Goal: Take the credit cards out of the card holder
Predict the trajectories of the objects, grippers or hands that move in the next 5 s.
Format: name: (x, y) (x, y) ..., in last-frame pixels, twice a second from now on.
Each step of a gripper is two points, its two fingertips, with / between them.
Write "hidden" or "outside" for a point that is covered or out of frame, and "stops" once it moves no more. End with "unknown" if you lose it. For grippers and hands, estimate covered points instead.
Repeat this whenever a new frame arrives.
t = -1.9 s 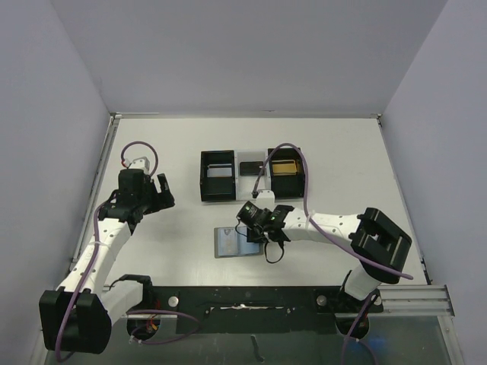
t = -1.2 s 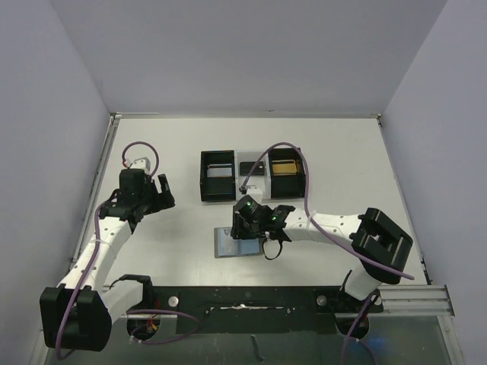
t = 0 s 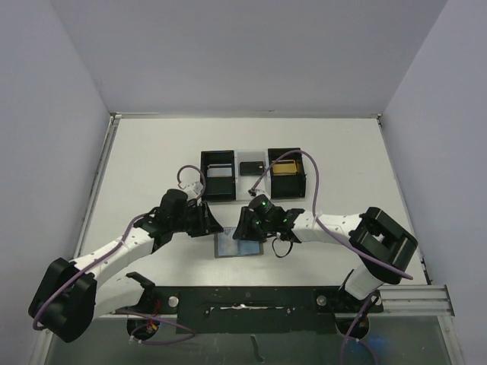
silver credit card: (228, 242) (229, 241) (229, 241) (228, 242) (228, 242) (230, 242) (232, 241) (233, 241) (237, 240) stops
robot's left gripper: (218, 230)/(223, 229) (222, 241)/(225, 241) (221, 242)/(224, 241) (221, 242)/(224, 242) (221, 243)/(223, 243) (221, 244)/(224, 243) (221, 244)/(224, 243) (221, 244)/(223, 243) (220, 244)/(223, 243) (220, 239)/(224, 239) (232, 243)/(233, 243)
robot's right gripper: (234, 237)/(238, 237) (237, 239)/(241, 240) (238, 239)/(241, 239) (238, 239)/(240, 239) (239, 239)/(240, 239) (235, 239)/(238, 240) (235, 240)/(235, 240) (240, 239)/(240, 239) (244, 239)/(244, 239) stops

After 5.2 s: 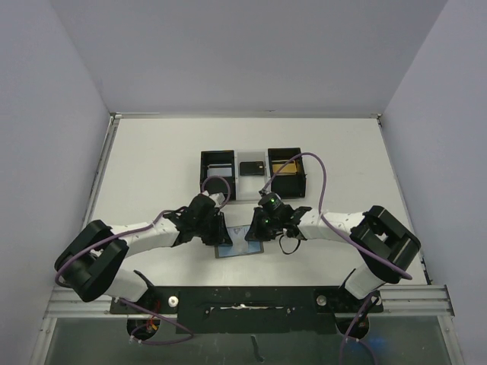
silver credit card: (240, 240) (241, 240) (242, 239) (243, 238) (244, 238) (244, 238) (244, 238) (244, 238) (244, 238) (247, 237) (250, 235)

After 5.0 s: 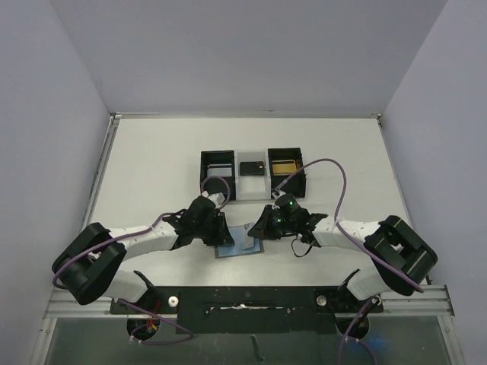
silver credit card: (250, 236) (253, 226) (244, 218) (237, 219) hidden hidden hidden hidden hidden hidden hidden
robot's left gripper: (232, 243)/(234, 242) (224, 232)/(231, 232) (181, 205)/(195, 201) (160, 198)/(177, 193) (155, 198)/(173, 192) stops
robot's right gripper: (249, 233)/(249, 233) (255, 223)/(255, 223) (244, 218)/(244, 218) (242, 219)/(242, 219) (245, 199)/(245, 199) (233, 174)/(233, 174) (221, 159)/(221, 159) (216, 161)/(216, 161) (219, 166)/(219, 165) (219, 175)/(220, 164) (216, 170)/(221, 157)

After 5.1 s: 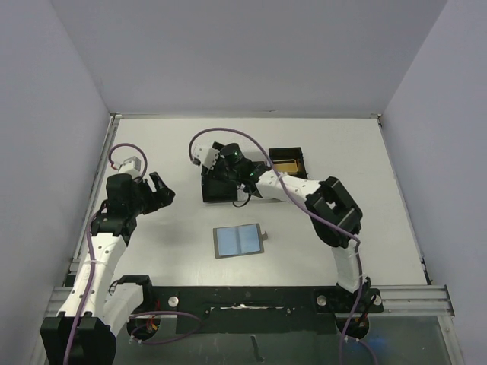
robot's right gripper: (215, 167)/(222, 153) (233, 171)/(253, 161) (220, 231)/(243, 225) (215, 233)/(238, 227) (218, 239)/(239, 233) (222, 237)/(235, 233) (223, 236)/(233, 233) (216, 227)/(236, 223) (233, 237)/(253, 233) (236, 238)/(251, 235) (232, 234)/(253, 230)

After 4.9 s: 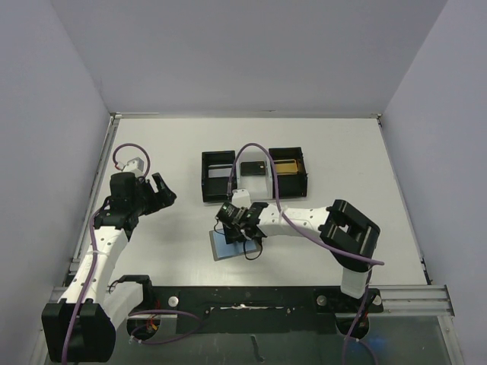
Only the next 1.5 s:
robot's left gripper: (157, 202)/(175, 195) (158, 201)/(175, 195) (134, 182)/(154, 173) unknown
robot's right gripper: (233, 237)/(250, 234) (260, 184)/(287, 185) (332, 166)/(360, 174) unknown

